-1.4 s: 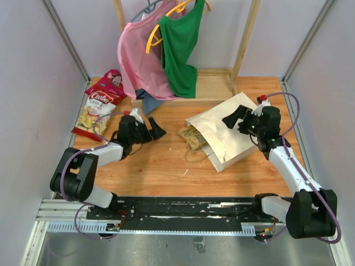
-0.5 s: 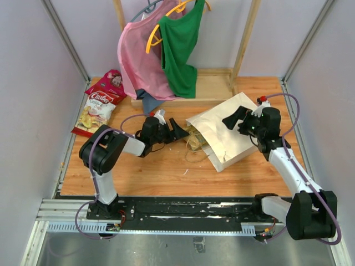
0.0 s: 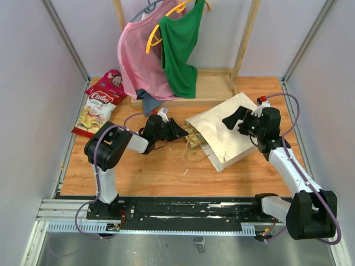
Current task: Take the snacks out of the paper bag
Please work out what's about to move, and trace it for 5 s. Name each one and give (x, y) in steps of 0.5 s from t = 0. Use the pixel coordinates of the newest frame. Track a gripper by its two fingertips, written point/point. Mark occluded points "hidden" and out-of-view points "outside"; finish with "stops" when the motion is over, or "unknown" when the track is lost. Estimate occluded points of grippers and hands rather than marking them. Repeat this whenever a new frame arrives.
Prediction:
gold and teal snack bag: (199, 136) (177, 133) (156, 131) (135, 129) (115, 129) (118, 124) (143, 127) (140, 136) (140, 134) (144, 130) (140, 127)
robot's left gripper: (186, 134)/(188, 133) (186, 133)/(186, 133) (170, 140)/(170, 140) (123, 127)/(123, 127) (102, 105)/(102, 105) (112, 102)/(113, 102) (138, 105)/(138, 105) (125, 115)/(125, 115) (122, 124)/(122, 123) (128, 127)/(128, 125) (124, 103)/(124, 103)
robot's right gripper: (223, 120)/(237, 124) (223, 120)/(237, 124) (223, 120)/(237, 124) (223, 120)/(237, 124) (223, 120)/(237, 123) (222, 120)/(237, 124) (222, 121)/(236, 125) (222, 121)/(236, 126) (220, 122)/(234, 126) (217, 123)/(231, 126) (198, 127)/(214, 122)

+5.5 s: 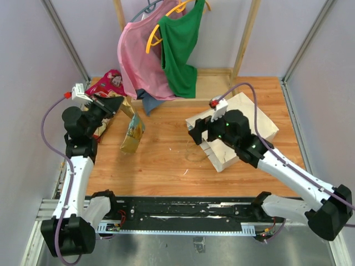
gold and teal snack bag: (132, 125) (130, 128) (128, 128) (126, 127) (126, 127) (126, 127) (126, 128) (127, 128) (130, 113) (134, 112) (138, 124)
robot's left gripper: (122, 97)/(122, 97) (120, 102)/(120, 102) (118, 104)/(118, 104) (116, 102)/(116, 102) (115, 102)/(115, 102) (115, 102)/(115, 102) (115, 102)/(115, 102) (111, 104)/(111, 104) (113, 99)/(113, 99) (122, 104)/(122, 104) (123, 126)/(123, 126)
robot's right gripper: (189, 132)/(206, 123) (154, 147)/(172, 134) (124, 138)/(143, 127) (127, 141)/(140, 133) (133, 140)/(150, 131) (118, 131)/(136, 122) (121, 137)/(138, 128) (138, 139)/(147, 135) (150, 123)/(151, 123) (153, 113)/(154, 113) (161, 136)/(162, 135)

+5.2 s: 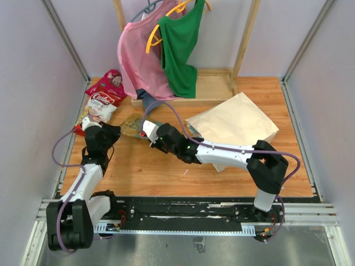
gold and teal snack bag: (139, 127) (147, 136) (153, 139) (151, 134) (146, 133) (144, 132) (144, 134) (141, 139) stops
robot's left gripper: (116, 129)/(119, 126) (114, 132)/(126, 123) (150, 140)/(153, 140) (145, 140)/(146, 140) (137, 134)/(138, 134) (144, 133)/(146, 131) (142, 118)/(148, 113) (137, 118)/(143, 113) (130, 120)/(138, 114) (122, 134)/(135, 126) (121, 133)/(134, 124)
robot's right gripper: (157, 142)/(158, 140) (154, 159)/(163, 141) (205, 132)/(224, 124) (206, 134)/(225, 130) (207, 133)/(226, 129) (207, 134)/(226, 130) stops

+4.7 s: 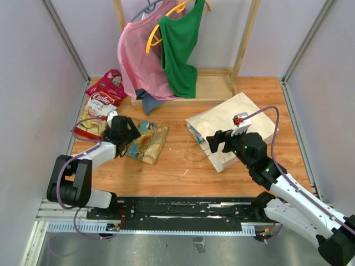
gold and teal snack bag: (139, 140) (141, 136) (145, 131) (149, 125) (150, 129) (147, 134) (146, 133) (145, 129) (143, 127) stops
robot's left gripper: (122, 140)/(136, 132) (123, 129)/(136, 120) (123, 129)/(130, 115) (138, 131)/(141, 117) (130, 134)/(131, 120) (125, 143)/(129, 129) (151, 121)/(152, 121) (151, 122)/(151, 122) (146, 114)/(146, 114) (163, 113)/(176, 112) (170, 140)/(180, 135)

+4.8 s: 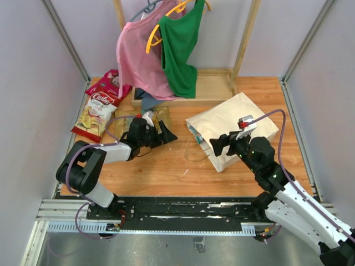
small teal candy packet: (203, 134) (203, 134) (203, 134) (203, 134) (204, 134) (197, 136) (185, 139) (167, 140) (157, 131) (161, 118) (159, 126)
robot's left gripper: (166, 142)/(177, 137) (180, 143)/(187, 137) (191, 137)/(195, 132) (193, 134)/(197, 131) (197, 133)/(199, 132) (196, 134)/(196, 134) (187, 140)/(187, 140) (159, 141)/(159, 141) (150, 126)/(150, 126) (155, 111)/(155, 111) (151, 134)/(151, 134)

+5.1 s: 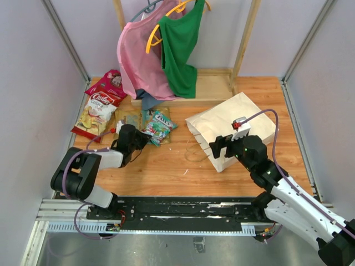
robot's left gripper: (150, 135)/(150, 135) (151, 129)/(152, 127) (152, 131)/(162, 123) (161, 140)/(172, 138) (178, 154)/(184, 153) (193, 143)/(197, 142) (199, 146)/(202, 145) (205, 134)/(209, 132) stops
robot's right gripper: (210, 143)/(229, 136) (210, 143)/(228, 136) (210, 143)/(228, 136) (209, 144)/(227, 138) (209, 144)/(227, 138) (209, 144)/(227, 138) (209, 143)/(228, 138) (200, 148)/(217, 136) (205, 144)/(220, 133) (211, 139)/(226, 129) (215, 138)/(222, 133)

